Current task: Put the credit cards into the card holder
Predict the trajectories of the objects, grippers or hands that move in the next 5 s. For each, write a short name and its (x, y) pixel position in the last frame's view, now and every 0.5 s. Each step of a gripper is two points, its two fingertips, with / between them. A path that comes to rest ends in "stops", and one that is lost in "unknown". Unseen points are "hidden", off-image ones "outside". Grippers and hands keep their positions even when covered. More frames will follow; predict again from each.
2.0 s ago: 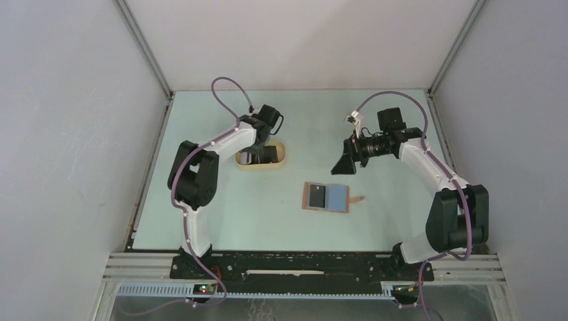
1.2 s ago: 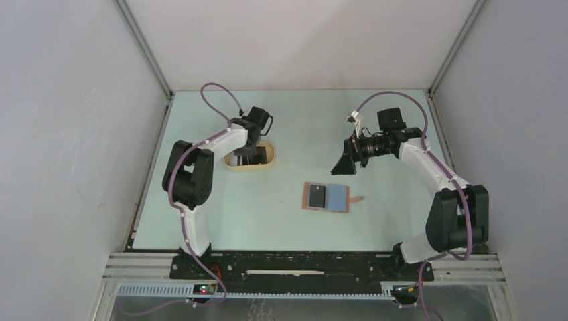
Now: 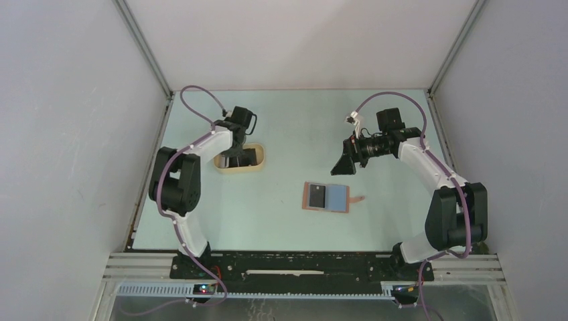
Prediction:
robot's right gripper: (332, 172)/(339, 164) (332, 172)/(339, 164) (331, 172)/(338, 164) (329, 175)/(336, 166) (328, 176)/(335, 167) (328, 176)/(335, 167) (328, 176)/(335, 167) (324, 178)/(331, 169) (290, 162)/(294, 153) (255, 144)/(261, 140) (244, 141)/(251, 139)

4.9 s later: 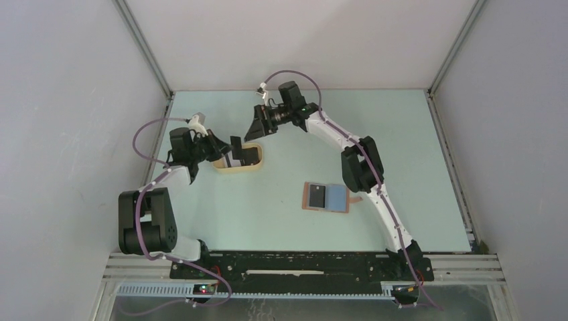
black credit card: (236, 148) (240, 145) (240, 143) (240, 141) (240, 140) (240, 140) (240, 140) (238, 142) (238, 142) (252, 147) (300, 155)
robot's left gripper: (232, 147)/(232, 147) (235, 144)/(235, 144) (236, 143)/(236, 143) (236, 142)/(236, 142) (235, 144)/(237, 142) (236, 139)/(236, 139) (236, 139)/(236, 139) (234, 142)/(234, 142) (234, 141)/(234, 140) (224, 138)/(229, 136) (234, 137)/(248, 144)
robot's right gripper: (245, 140)/(252, 138) (243, 143)/(250, 143) (241, 142)/(246, 142) (243, 140)/(243, 140) (241, 138)/(241, 138) (242, 138)/(242, 138) (242, 139)/(244, 140) (242, 142)/(242, 142) (242, 142)/(242, 142) (256, 143)/(256, 143) (305, 147)/(305, 147)

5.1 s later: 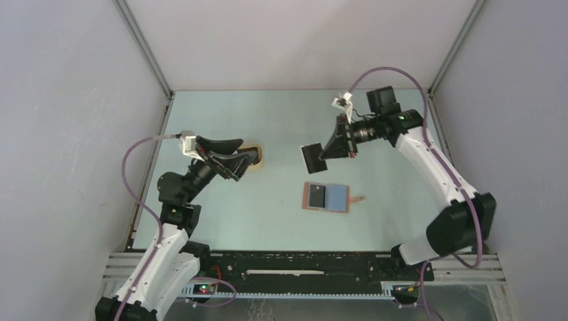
beige oval tray: (238, 159) (238, 159) (238, 159) (238, 159) (238, 159) (239, 159) (244, 158) (270, 160) stops
black credit card: (313, 158) (326, 175) (324, 169) (320, 158) (320, 157) (320, 158) (322, 159) (326, 157) (318, 149) (297, 143) (291, 140)
white credit card: hidden (232, 159) (232, 159) (232, 159) (232, 159) (232, 159) (238, 158) (265, 160) stops
robot's left gripper: (243, 140)/(256, 150) (295, 170)/(306, 187) (296, 168)/(307, 183) (262, 135)/(272, 132) (252, 143)/(268, 137) (259, 150)/(270, 145) (268, 152)/(272, 151) (300, 156)/(304, 155) (277, 137)/(289, 135) (281, 140)/(283, 136) (281, 136)/(282, 135)
robot's right gripper: (319, 157)/(319, 157) (334, 176)/(334, 176) (331, 176)/(331, 176) (325, 154)/(325, 154) (326, 155)/(326, 155) (326, 157)/(326, 157) (327, 158)/(327, 158) (332, 156)/(332, 156) (323, 147)/(323, 147) (296, 137)/(296, 137) (296, 139)/(296, 139)

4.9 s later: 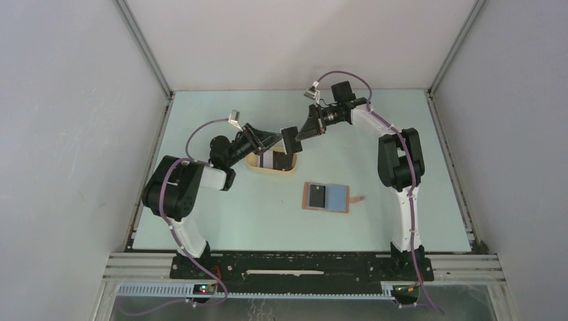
robot's left gripper: (281, 136)/(282, 135) (281, 141)/(282, 140) (282, 143)/(282, 143) (283, 144)/(284, 143) (283, 142)/(284, 142) (283, 147)/(283, 147) (283, 148)/(283, 148) (281, 151)/(281, 151) (276, 152)/(279, 151) (261, 148)/(270, 153) (276, 160)/(278, 160)
robot's right gripper: (296, 139)/(296, 139) (296, 138)/(296, 138) (295, 138)/(295, 138) (295, 139)/(295, 139) (292, 141)/(292, 141) (291, 143)/(291, 143) (290, 145)/(290, 146) stops

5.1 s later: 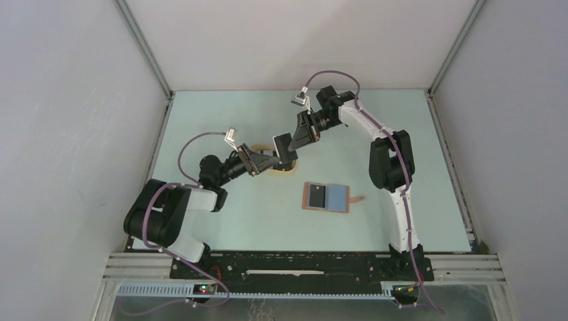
white credit card: (266, 160) (266, 160) (266, 160) (266, 160) (267, 159) (270, 156) (272, 152) (268, 147) (255, 141) (241, 141) (241, 150)
robot's left gripper: (277, 158)/(279, 158) (278, 155)/(278, 155) (278, 155)/(278, 155) (280, 154)/(281, 154) (280, 154)/(280, 154) (276, 154)/(276, 154) (270, 152)/(270, 152) (262, 145)/(262, 145) (250, 138)/(250, 138) (236, 142)/(236, 142) (236, 151)/(236, 151)

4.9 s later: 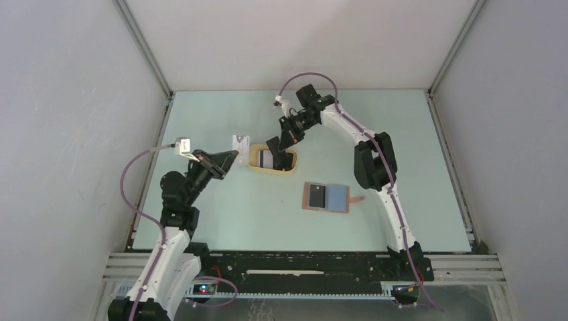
white credit card: (240, 149) (249, 157) (272, 169) (301, 183) (313, 184) (322, 184) (323, 191) (319, 201) (318, 205) (315, 201) (311, 193)
robot's left gripper: (236, 151)/(236, 151) (243, 158)/(243, 158) (266, 171)/(266, 171) (296, 185)/(296, 185) (308, 185)/(308, 185) (317, 183)/(317, 183) (308, 179)/(314, 188) (292, 181)/(304, 202) (306, 193)/(315, 206) (315, 196)/(318, 201) (309, 188)/(309, 188)
robot's right gripper: (280, 150)/(280, 150) (280, 152)/(282, 151) (304, 161)/(306, 157) (337, 204)/(337, 180) (334, 190)/(334, 176) (327, 186)/(326, 181) (326, 191)/(326, 191) (320, 204)/(320, 204) (321, 207)/(321, 207) (321, 208)/(321, 208) (327, 208)/(325, 196)

